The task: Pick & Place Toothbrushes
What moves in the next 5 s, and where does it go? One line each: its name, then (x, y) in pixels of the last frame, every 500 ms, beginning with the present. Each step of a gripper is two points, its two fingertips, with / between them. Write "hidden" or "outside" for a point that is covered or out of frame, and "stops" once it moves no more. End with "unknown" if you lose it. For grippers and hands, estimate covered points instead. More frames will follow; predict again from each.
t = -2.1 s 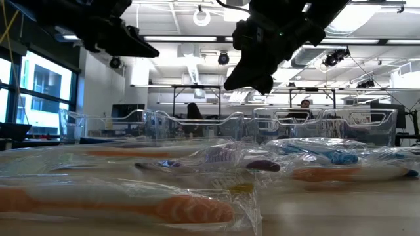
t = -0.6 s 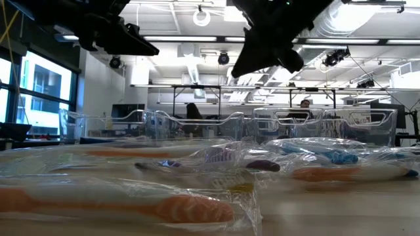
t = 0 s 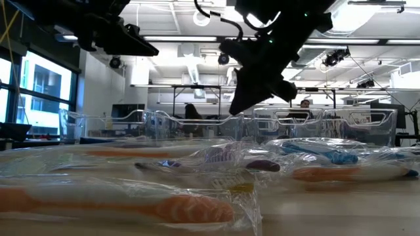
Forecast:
wrapped purple and white toothbrush: hidden hidden hidden hidden hidden hidden hidden (213, 81) (212, 46) (212, 27) (212, 24)
robot's left gripper: (157, 53)/(153, 53) (156, 55)/(152, 55) (156, 55)/(152, 56) (156, 55)/(152, 55) (156, 55)/(152, 55) (156, 55)/(152, 55) (163, 40)/(160, 39) (163, 28)/(163, 27) (171, 32)/(170, 26) (188, 17)/(186, 9) (193, 17)/(192, 8)
robot's right gripper: (233, 112)/(233, 112) (239, 128)/(241, 129) (236, 139)/(246, 142) (250, 153)/(259, 154) (254, 154)/(260, 155) (256, 155)/(258, 155) (252, 142)/(254, 143) (235, 83)/(236, 84) (229, 48)/(231, 49) (228, 37)/(230, 38) (227, 36)/(229, 37)

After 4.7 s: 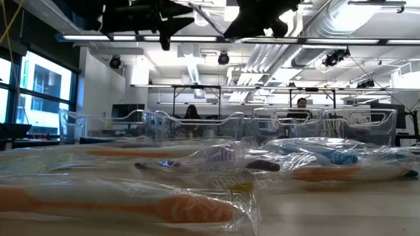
wrapped purple and white toothbrush: (212, 24) (212, 24) (213, 24) (213, 24) (217, 26) (218, 26) (218, 26) (215, 32) (190, 49) (160, 66) (130, 84)
robot's left gripper: (192, 19)/(191, 10) (194, 16)/(194, 8) (196, 19)/(196, 11) (200, 17)/(200, 9) (209, 10)/(208, 2) (211, 11)/(211, 5) (211, 9)/(211, 6) (208, 15)/(208, 13) (189, 32)/(189, 31) (159, 56)/(160, 55) (124, 71)/(124, 71)
robot's right gripper: (227, 36)/(229, 37) (227, 36)/(229, 37) (227, 36)/(229, 37) (227, 36)/(229, 37) (228, 37)/(229, 38) (228, 37)/(229, 37) (228, 37)/(229, 38) (231, 18)/(240, 26) (267, 27)/(274, 34) (272, 57)/(273, 59) (263, 94)/(263, 94)

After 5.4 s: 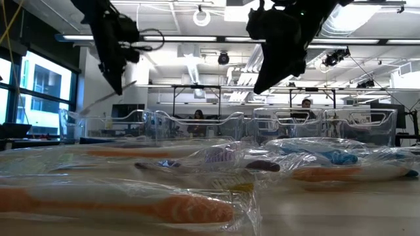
wrapped purple and white toothbrush: (106, 98) (112, 123) (112, 132) (112, 137) hidden hidden hidden hidden hidden hidden hidden
robot's left gripper: (119, 94)/(120, 94) (124, 116)/(124, 116) (124, 119)/(125, 119) (126, 119)/(127, 119) (172, 93)/(172, 95) (195, 58)/(196, 62) (168, 55)/(168, 59) (145, 43)/(142, 46) (142, 43)/(137, 47) (139, 49)/(132, 53) (135, 53)/(124, 56)
robot's right gripper: (257, 91)/(257, 91) (253, 88)/(253, 88) (253, 88)/(253, 88) (253, 88)/(253, 88) (253, 88)/(253, 88) (253, 88)/(253, 88) (252, 88)/(252, 88) (250, 86)/(250, 86) (250, 86)/(250, 86) (236, 73)/(236, 73) (233, 37)/(233, 37)

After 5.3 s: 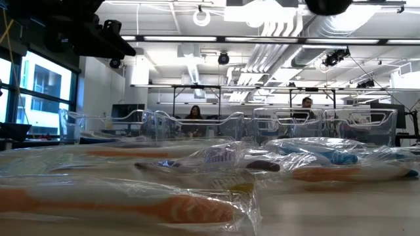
robot's left gripper: (135, 54)/(123, 57) (135, 54)/(124, 57) (135, 54)/(124, 57) (134, 55)/(123, 58) (131, 60)/(119, 63) stops
robot's right gripper: outside (309, 45)/(309, 45) (305, 54)/(305, 54) (290, 50)/(302, 61) (288, 47)/(306, 63) (294, 45)/(312, 62) (266, 26)/(285, 47) (263, 90)/(285, 104) (279, 109)/(300, 118) (282, 129)/(304, 138) (284, 152)/(306, 159)

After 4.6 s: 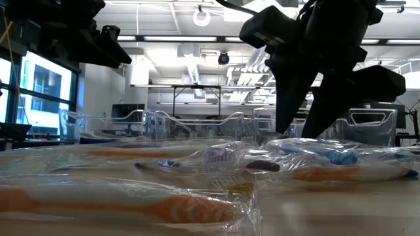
wrapped blue and white toothbrush: (316, 152) (319, 156) (322, 142) (310, 81) (284, 26) (270, 29) (285, 52) (299, 74) (310, 92) hidden hidden
robot's right gripper: (283, 129)/(304, 138) (281, 154)/(304, 162) (297, 158)/(300, 159) (274, 86)/(276, 87) (265, 26)/(266, 27) (260, 29)/(261, 30) (280, 56)/(280, 56) (303, 70)/(304, 70) (309, 92)/(310, 92) (321, 107)/(321, 107) (322, 112)/(326, 110)

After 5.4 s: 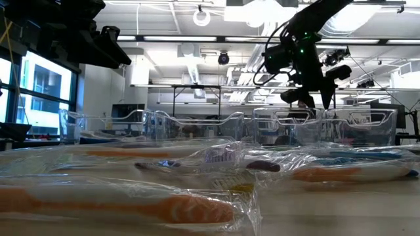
robot's left gripper: (130, 63)/(117, 66) (130, 63)/(117, 66) (129, 63)/(117, 66) (129, 63)/(117, 66) (128, 65)/(115, 69) (128, 65)/(116, 69) (125, 69)/(112, 72) (123, 70)/(109, 73) stops
robot's right gripper: (319, 113)/(329, 108) (312, 98)/(319, 96) (303, 75)/(304, 75) (285, 48)/(285, 48) (276, 32)/(276, 32) (278, 21)/(278, 21) (274, 33)/(274, 33) outside (189, 41)/(193, 50) (199, 72)/(199, 94) (197, 111)/(199, 125)

